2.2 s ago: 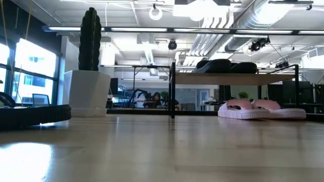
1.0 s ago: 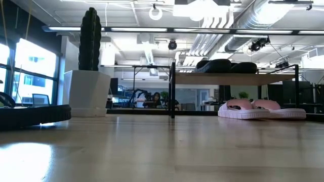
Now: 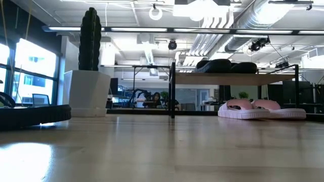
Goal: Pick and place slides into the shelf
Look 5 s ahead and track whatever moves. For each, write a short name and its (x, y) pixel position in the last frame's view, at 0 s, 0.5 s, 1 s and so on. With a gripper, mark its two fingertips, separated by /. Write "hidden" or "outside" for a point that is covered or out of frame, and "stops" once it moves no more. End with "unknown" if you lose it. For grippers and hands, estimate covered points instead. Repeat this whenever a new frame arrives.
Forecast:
black slide sandal: hidden hidden hidden hidden (171, 23) (226, 79) (215, 96) (199, 102) (193, 105) (192, 107) (191, 108)
robot's right gripper: outside outside outside outside outside (248, 71)/(247, 68) (225, 101)/(225, 98) (206, 100)/(206, 98) (199, 105)/(199, 103) (197, 108)/(197, 104) (195, 117)/(195, 112)

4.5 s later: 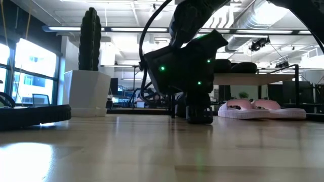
black slide sandal: (23, 116) (23, 116) (23, 116) (23, 116) (23, 116) (23, 116) (23, 116) (23, 116) (24, 116) (28, 116) (33, 106)
robot's right gripper: (197, 108)/(197, 104) (195, 117)/(195, 112) (194, 117)/(194, 111) (203, 118)/(201, 107) (209, 63)/(208, 55) outside outside outside outside outside outside

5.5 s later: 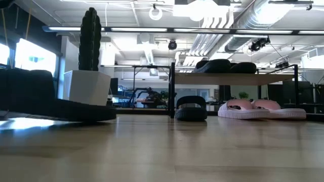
black slide sandal: (43, 100) (36, 110) (28, 119) (28, 119) (28, 119) (28, 119) (28, 119) (30, 119) (33, 114) (36, 111) (40, 110)

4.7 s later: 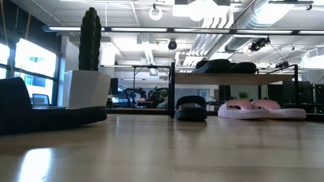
black slide sandal: (36, 111) (43, 110) (46, 98) (61, 44) hidden hidden hidden hidden hidden hidden (182, 3)
robot's left gripper: outside outside (1, 61)/(0, 61) outside outside outside outside outside outside outside outside

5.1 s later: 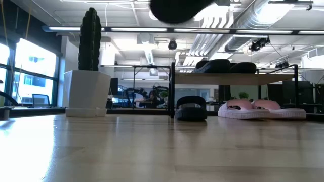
black slide sandal: (182, 3) (278, 50) (273, 69) (259, 83) (245, 90) (238, 94) (234, 96) (231, 98) (232, 103) (233, 107) (233, 107)
robot's right gripper: outside outside (313, 49)/(311, 48) (281, 68)/(280, 67) (262, 82)/(262, 81) (245, 85)/(245, 84) (242, 90)/(243, 85) (241, 96)/(240, 90) (248, 100)/(246, 94) (251, 103)/(247, 100) (252, 76)/(248, 78)

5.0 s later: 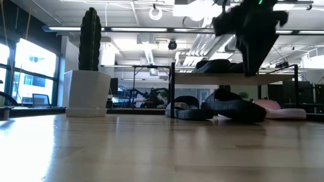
black slide sandal: (233, 107) (233, 107) (233, 107) (233, 107) (233, 107) (233, 107) (229, 109) (225, 110) stops
robot's right gripper: (252, 76)/(248, 78) (271, 27)/(269, 30) (255, 82)/(255, 82) (242, 95)/(242, 95) (234, 83)/(234, 83) (254, 102)/(254, 102) (241, 118)/(241, 118) (225, 114)/(225, 114) (228, 93)/(228, 93) (255, 88)/(255, 88) (244, 115)/(244, 115)

